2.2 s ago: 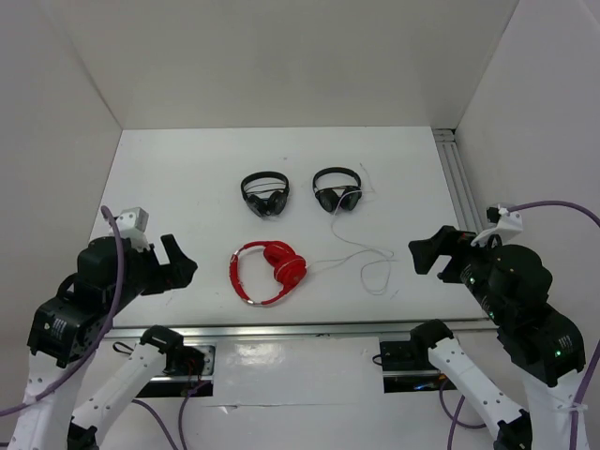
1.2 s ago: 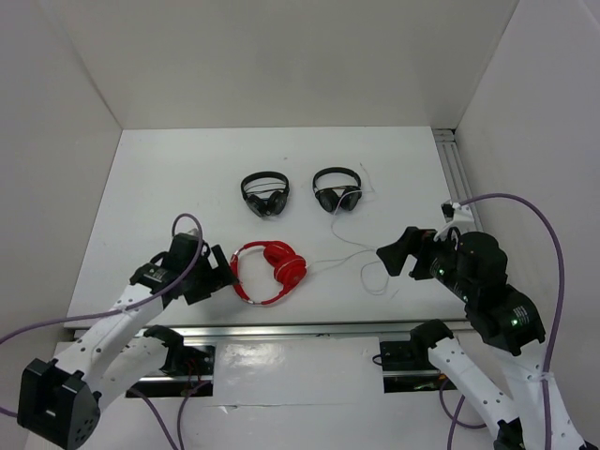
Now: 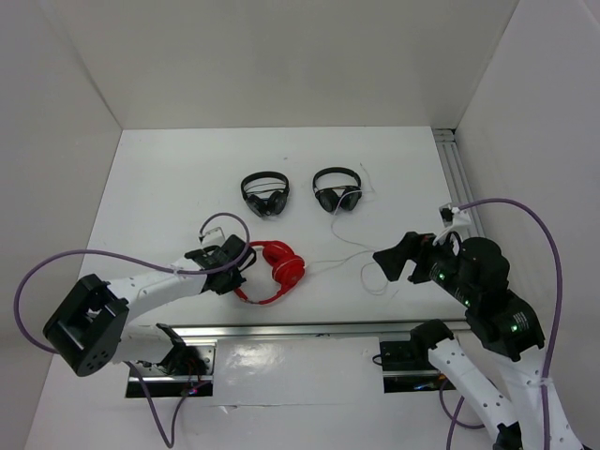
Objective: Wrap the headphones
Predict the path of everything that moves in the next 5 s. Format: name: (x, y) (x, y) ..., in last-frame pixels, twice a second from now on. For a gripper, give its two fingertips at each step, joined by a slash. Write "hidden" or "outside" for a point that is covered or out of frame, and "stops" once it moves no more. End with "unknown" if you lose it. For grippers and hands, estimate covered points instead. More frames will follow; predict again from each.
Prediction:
red headphones: (268, 272) (257, 257) (236, 237) (226, 237) (225, 234) (229, 232) (228, 230) (236, 236) (264, 245) (275, 244) (267, 235)
white headphone cable: (356, 245) (346, 244) (331, 241) (325, 240) (325, 239) (325, 239) (325, 239) (327, 236) (332, 232) (332, 230) (323, 230)
robot's left gripper: (234, 283)/(234, 283) (219, 268)/(219, 268) (185, 236)/(185, 236) (180, 231)/(180, 231) (176, 229)/(176, 229) (182, 228)/(182, 228) (179, 227)/(179, 227) (179, 235)/(179, 235) (225, 255)/(225, 255) (240, 264)/(240, 264) (239, 254)/(239, 254)
robot's right gripper: (374, 253)/(403, 250) (363, 269)/(382, 247) (350, 249)/(366, 224) (336, 244)/(350, 223) (317, 286)/(316, 259) (304, 273)/(306, 261) (304, 278)/(306, 265) (307, 255)/(307, 255) (308, 229)/(308, 229) (287, 247)/(287, 247) (273, 259)/(274, 258)

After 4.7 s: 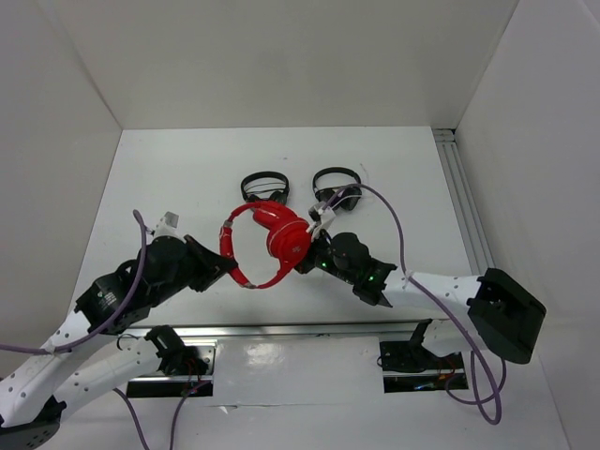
red headphones: (268, 243) (267, 231) (257, 221) (242, 218) (234, 215) (230, 211) (228, 211) (234, 213) (243, 213) (251, 223) (262, 237)
white headphone cable: (328, 230) (321, 230) (313, 231) (307, 231) (304, 231) (302, 232) (300, 234) (300, 237) (303, 240) (304, 242) (310, 245)
robot's left gripper: (236, 262)/(236, 262) (241, 255)/(241, 255) (230, 247)/(230, 247) (216, 249)/(216, 249) (212, 249)/(212, 249) (218, 247)/(218, 247) (209, 244)/(209, 244) (208, 248)/(208, 248) (209, 237)/(209, 237) (215, 241)/(215, 241) (218, 244)/(218, 244)
robot's right gripper: (279, 250)/(280, 250) (271, 262)/(271, 262) (255, 277)/(255, 277) (252, 270)/(252, 270) (254, 270)/(254, 270) (252, 269)/(252, 269) (243, 281)/(243, 281) (233, 290)/(233, 290) (233, 295)/(233, 295) (240, 300)/(240, 300) (247, 293)/(248, 291)

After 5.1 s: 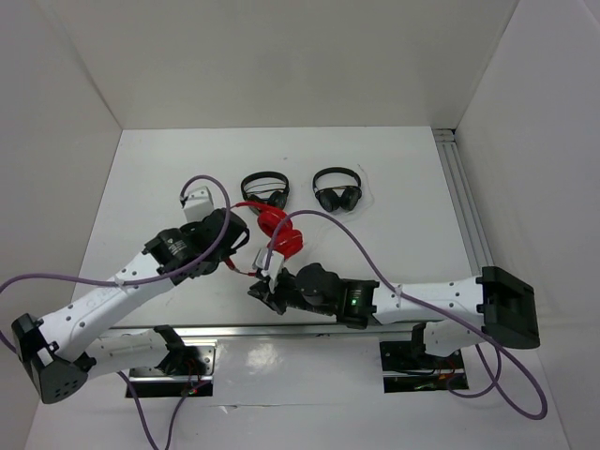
red headphones: (263, 238) (265, 247) (239, 234) (224, 233) (265, 270) (289, 312) (286, 321) (276, 309) (281, 292) (283, 282) (281, 267)
white headphone cable: (311, 246) (316, 246) (318, 248) (319, 249) (330, 253) (330, 270) (326, 274) (321, 269) (316, 266) (311, 262) (304, 254)
robot's left gripper: (221, 245)/(221, 245) (223, 249)/(223, 249) (194, 242)/(194, 242) (170, 234)/(170, 234) (234, 250)/(234, 250) (271, 281)/(271, 281) (271, 281)/(271, 281) (250, 261)/(250, 261) (254, 251)/(254, 251) (251, 245)/(251, 245) (247, 238)/(247, 238)
robot's right gripper: (248, 292)/(249, 289) (252, 288)/(254, 284) (271, 279)/(271, 279) (301, 254)/(301, 254) (302, 250)/(302, 250) (306, 251)/(306, 251) (310, 251)/(311, 249) (302, 254)/(304, 251) (286, 268)/(295, 249) (276, 271)/(284, 252) (276, 251)/(276, 251)

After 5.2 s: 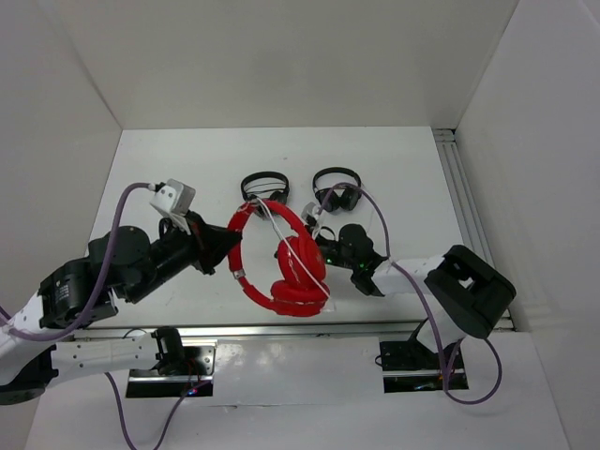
red headphones: (279, 261) (255, 228) (247, 216) (265, 228) (276, 270) (277, 281) (275, 296) (273, 305) (268, 290) (265, 271) (264, 262)
white headphone cable: (301, 250) (281, 236) (276, 238) (286, 250) (292, 263) (297, 264) (295, 271) (292, 274) (285, 261) (277, 246) (275, 242)
robot's left gripper: (240, 233)/(240, 233) (203, 220)/(203, 220) (198, 225)/(198, 225) (217, 222)/(217, 222) (240, 251)/(240, 251) (242, 260)/(242, 260) (250, 269)/(250, 269) (246, 273)/(246, 273) (238, 265)/(238, 265) (226, 248)/(226, 248) (223, 243)/(223, 243)
robot's right gripper: (275, 253)/(275, 253) (267, 293)/(267, 293) (256, 316)/(256, 316) (262, 305)/(262, 305) (281, 284)/(282, 283) (298, 257)/(301, 253) (312, 218)/(316, 215) (291, 242)/(301, 231) (286, 257)/(298, 239) (292, 253)/(304, 235) (293, 250)/(306, 233)

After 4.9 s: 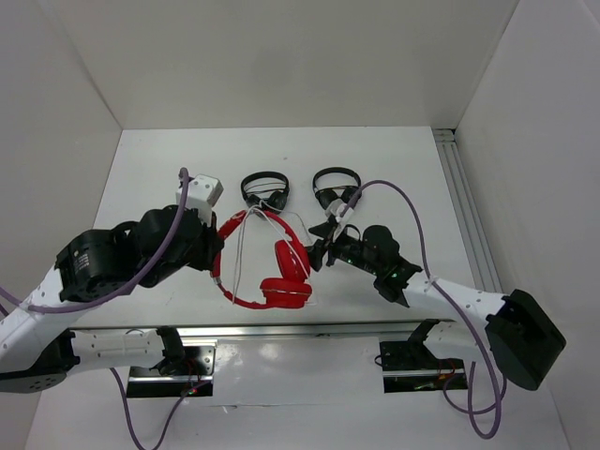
red headphones: (264, 262) (264, 263) (259, 264) (252, 274) (248, 294) (245, 289) (228, 262) (219, 222) (236, 200) (254, 217) (272, 248)
white headphone cable: (275, 242) (275, 243) (270, 243) (266, 248) (265, 257) (262, 253) (245, 243) (228, 228) (234, 220) (249, 233) (267, 254)
robot's left gripper: (222, 242)/(222, 242) (223, 244)/(223, 244) (219, 244)/(219, 244) (210, 248)/(210, 248) (210, 270)/(210, 270) (212, 271)/(212, 271) (183, 245)/(183, 245) (168, 215)/(168, 215) (184, 198)/(184, 198) (207, 197)/(207, 197) (222, 233)/(222, 233)
robot's right gripper: (294, 248)/(308, 230) (289, 244)/(303, 229) (283, 233)/(285, 231) (301, 214)/(301, 214) (331, 191)/(331, 191) (336, 191)/(336, 191) (299, 229)/(299, 229) (271, 283)/(271, 283) (247, 315)/(247, 315) (244, 306)/(244, 306) (263, 255)/(263, 255)

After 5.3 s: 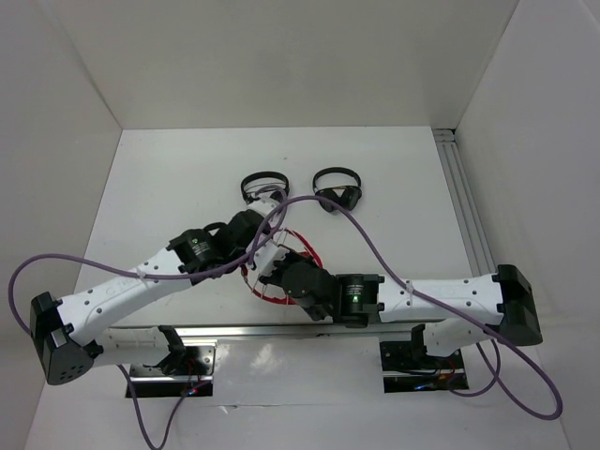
red headphones: (283, 267) (281, 279) (278, 290) (281, 288) (286, 289) (286, 293) (285, 291) (286, 273) (282, 259) (282, 260) (286, 273)
white headphone cable: (277, 266) (280, 273) (281, 278) (284, 274) (288, 275) (288, 279) (286, 276) (281, 261) (274, 248) (272, 250) (274, 264)
robot's left gripper: (251, 250)/(251, 250) (252, 263)/(252, 263) (246, 267)/(246, 267) (246, 264)/(246, 264) (257, 258)/(257, 258) (259, 261)/(259, 261) (259, 259)/(259, 259) (253, 252)/(253, 252) (241, 243)/(241, 243) (235, 240)/(235, 240) (244, 265)/(244, 265)
robot's right gripper: (275, 245)/(275, 245) (308, 210)/(308, 210) (309, 220)/(309, 220) (293, 234)/(293, 234) (291, 253)/(295, 247) (293, 261)/(300, 249) (293, 268)/(308, 245) (294, 275)/(310, 254) (296, 277)/(317, 263) (341, 256)/(369, 264) (367, 239)/(392, 253)

